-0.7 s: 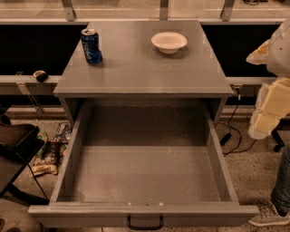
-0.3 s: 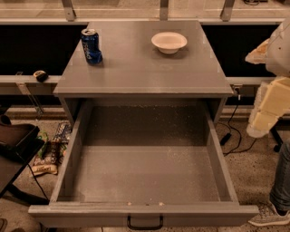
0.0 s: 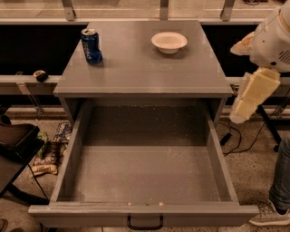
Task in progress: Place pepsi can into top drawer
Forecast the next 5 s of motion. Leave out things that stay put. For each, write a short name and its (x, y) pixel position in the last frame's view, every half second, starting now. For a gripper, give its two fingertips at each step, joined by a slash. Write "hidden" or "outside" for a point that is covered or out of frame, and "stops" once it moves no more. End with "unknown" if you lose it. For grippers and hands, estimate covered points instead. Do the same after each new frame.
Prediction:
robot gripper: (235, 120)/(231, 50) (199, 91)/(206, 34) (172, 79)/(183, 28) (150, 75)/(161, 27) (128, 71)/(140, 26) (106, 67)/(128, 30) (89, 62)/(117, 30) (81, 51)/(106, 29) (79, 45)/(99, 29) (80, 42)/(97, 29) (81, 42)/(97, 27)

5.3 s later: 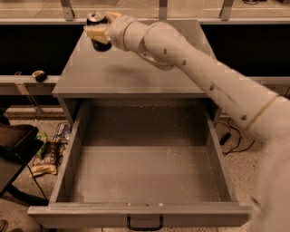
blue Pepsi can: (99, 32) (98, 27) (87, 58) (104, 111) (112, 129) (115, 130) (119, 130) (117, 130) (116, 131) (118, 132) (119, 133)
robot gripper: (85, 29)/(104, 14) (80, 23)/(105, 8) (65, 53)/(97, 33) (86, 110)/(111, 89) (96, 129)/(118, 110) (102, 131)/(121, 113) (107, 132)/(123, 115) (106, 132)/(122, 116) (105, 133)/(121, 117) (103, 140)/(126, 113) (101, 146)/(131, 110)

